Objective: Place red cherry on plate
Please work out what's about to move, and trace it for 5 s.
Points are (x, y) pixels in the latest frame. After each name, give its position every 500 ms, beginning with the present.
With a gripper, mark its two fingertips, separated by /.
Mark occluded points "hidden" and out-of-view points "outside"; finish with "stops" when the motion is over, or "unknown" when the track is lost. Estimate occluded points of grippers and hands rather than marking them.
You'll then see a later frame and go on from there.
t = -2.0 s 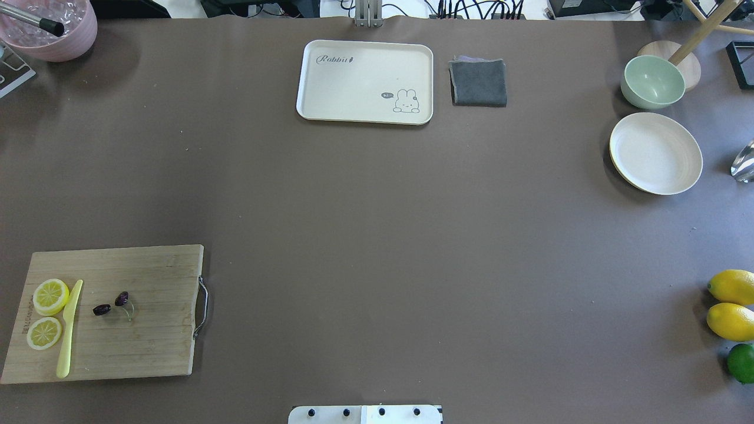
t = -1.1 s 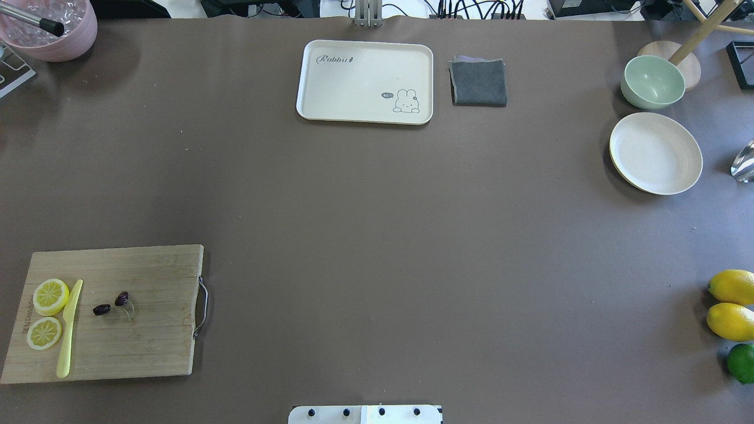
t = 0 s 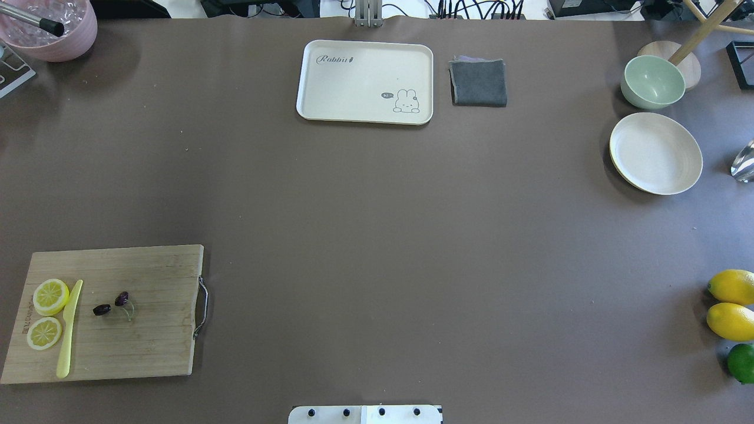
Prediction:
round cream plate: (656, 153) (656, 153) (656, 153) (656, 153) (649, 152) (617, 145) (503, 145) (401, 178) (375, 206) (367, 217) (374, 213)
robot's right gripper: outside (714, 157)/(751, 159) (688, 164)/(721, 167) (681, 166)/(707, 170) (690, 169)/(693, 169) (664, 151)/(666, 152) (537, 154)/(538, 155) (440, 198)/(442, 199) (407, 232)/(408, 233) (416, 225)/(418, 226) (409, 211)/(434, 221)

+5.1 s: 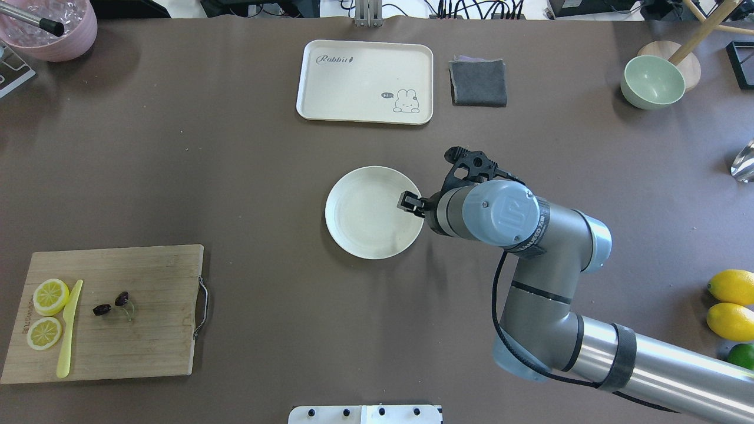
pair of dark red cherries: (114, 306) (114, 306) (114, 306) (114, 306) (114, 306) (114, 306) (114, 306) (115, 307) (120, 301) (171, 275) (263, 232)
robot's left gripper: outside outside outside (26, 237)/(72, 238) (75, 269)/(112, 272) (107, 284)/(135, 287) (110, 293)/(135, 297) (114, 297)/(132, 300) (123, 291)/(130, 292) (166, 267)/(173, 267) (258, 223)/(263, 223)
robot's right gripper: (410, 207)/(438, 218) (472, 149)/(513, 162) (629, 98)/(674, 103) outside outside outside outside outside outside outside outside

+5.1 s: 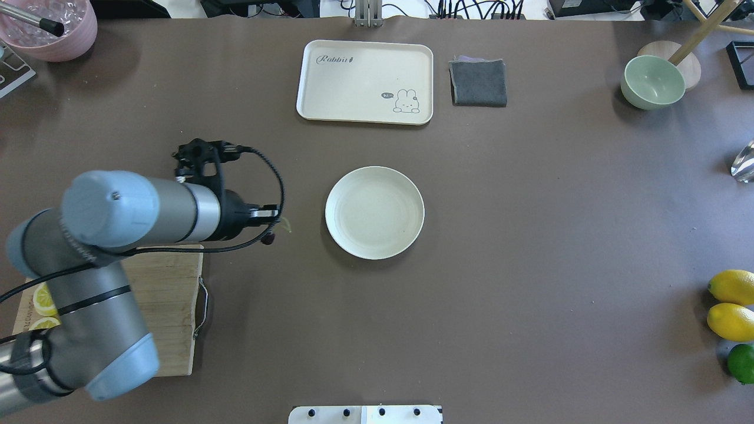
pair of dark red cherries: (273, 227) (326, 211) (359, 201) (365, 199) stops
robot's left gripper: (271, 218)/(276, 218) (344, 191)/(349, 190) (355, 182)/(381, 176) (273, 160)/(321, 154) (114, 107)/(171, 118) outside outside outside outside outside outside

